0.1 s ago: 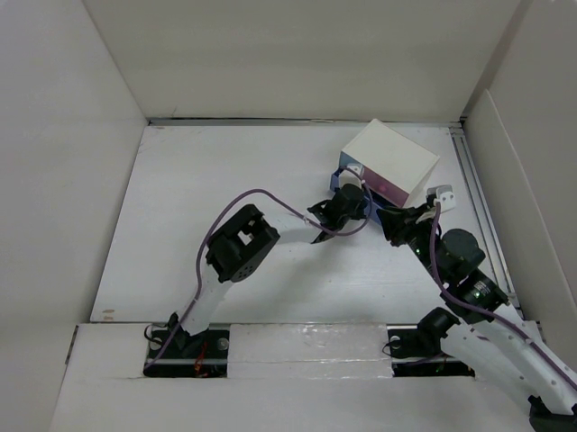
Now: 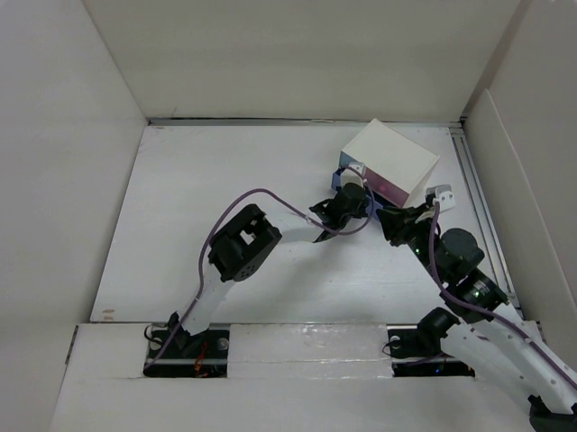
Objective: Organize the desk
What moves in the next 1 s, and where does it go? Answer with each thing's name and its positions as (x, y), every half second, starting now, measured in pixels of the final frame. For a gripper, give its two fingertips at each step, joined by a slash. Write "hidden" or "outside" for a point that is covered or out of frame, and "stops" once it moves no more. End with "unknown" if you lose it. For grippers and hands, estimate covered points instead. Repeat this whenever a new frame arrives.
robot's left gripper: (363, 201)/(365, 201) (364, 196)/(373, 198) (337, 200)/(355, 201)

